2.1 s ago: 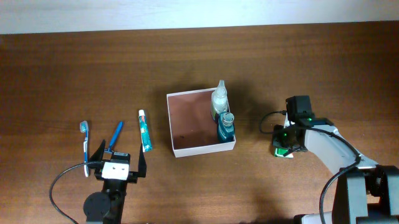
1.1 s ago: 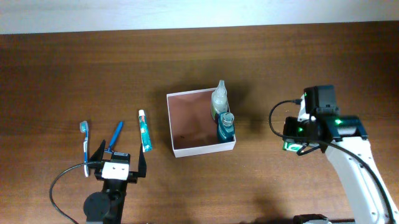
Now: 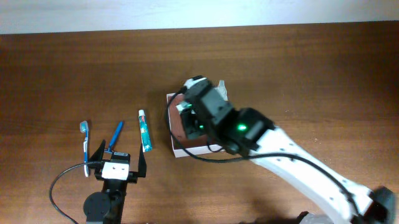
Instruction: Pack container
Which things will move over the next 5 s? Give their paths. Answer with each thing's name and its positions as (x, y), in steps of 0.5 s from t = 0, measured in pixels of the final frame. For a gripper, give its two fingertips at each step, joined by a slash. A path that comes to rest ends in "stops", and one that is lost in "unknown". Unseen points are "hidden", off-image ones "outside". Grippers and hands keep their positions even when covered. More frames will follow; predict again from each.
robot's right gripper: (183, 116)/(191, 113) (182, 117)/(190, 114) (185, 114)/(193, 112) (185, 115)/(193, 113) (182, 116)/(196, 112) (181, 107)/(192, 103) (228, 82)/(228, 82) (272, 96)/(272, 96) (245, 126)/(245, 126) (240, 129)/(240, 129) (238, 136)/(238, 136)

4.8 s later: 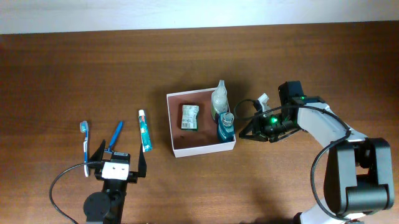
robot's left gripper: (106, 140)/(140, 144) (106, 140)/(140, 144) (106, 140)/(140, 144) (106, 140)/(140, 144) (106, 140)/(140, 144) (106, 140)/(140, 144) (110, 139)/(144, 145) (102, 134)/(139, 141) (128, 123)/(158, 129) (120, 124)/(146, 119) (127, 123)/(145, 118)
robot's right gripper: (240, 135)/(240, 135) (233, 138)/(234, 138) (239, 129)/(239, 129) (268, 102)/(273, 107) (298, 91)/(323, 101) (301, 95)/(326, 106) stops

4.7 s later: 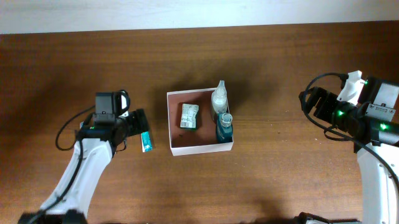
teal toothpaste tube: (145, 131) (145, 131) (145, 131) (145, 131) (157, 124) (170, 118) (179, 116) (184, 121) (187, 127) stops
robot's left gripper: (122, 124)/(145, 118) (128, 118)/(146, 114) (131, 120)/(149, 117) (136, 124)/(147, 122) (139, 120)/(142, 120) (159, 94)/(162, 94) (180, 103)/(183, 103) (184, 108)/(187, 108) (183, 110)/(189, 109) (176, 113)/(184, 113) (186, 112)/(186, 112)

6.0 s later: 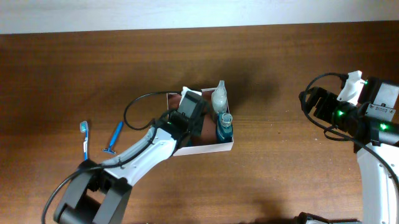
robot's left gripper: (190, 114)/(190, 114) (184, 118)/(184, 118) (181, 121)/(181, 121) (177, 154)/(177, 154) (181, 154)/(181, 154) (178, 147)/(178, 147) (137, 137)/(139, 137) (102, 136)/(123, 129) (100, 131)/(122, 122) (101, 131)/(122, 123) (99, 131)/(129, 127)

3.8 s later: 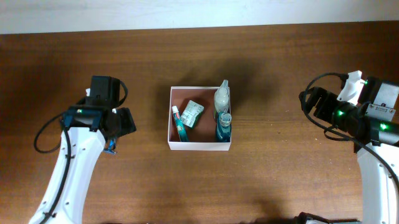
blue razor: (114, 138) (114, 138) (114, 138) (114, 138) (114, 138) (114, 138) (114, 137) (118, 132) (143, 96) (181, 93) (182, 110)
robot's left gripper: (104, 132)/(127, 124) (99, 130)/(120, 120) (99, 132)/(127, 127) (95, 136)/(122, 129) (97, 131)/(121, 130) (101, 133)/(122, 138) (108, 136)/(120, 139) (117, 134)/(118, 134) (142, 84)/(144, 85) (182, 96)/(184, 97) (183, 114)/(185, 114)

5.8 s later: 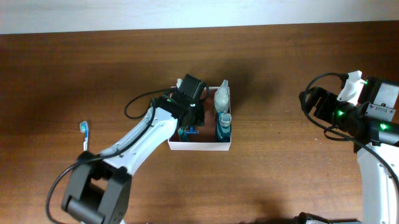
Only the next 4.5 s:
blue razor: (194, 116) (192, 127) stops
robot's left gripper: (192, 116)/(194, 116) (187, 123)/(197, 123) (160, 113)/(173, 113) (76, 133)/(95, 125) (63, 166)/(78, 154) (72, 176)/(86, 163) (81, 166)/(91, 156) (72, 157)/(82, 148) (82, 146)/(91, 139) (90, 154)/(96, 149)

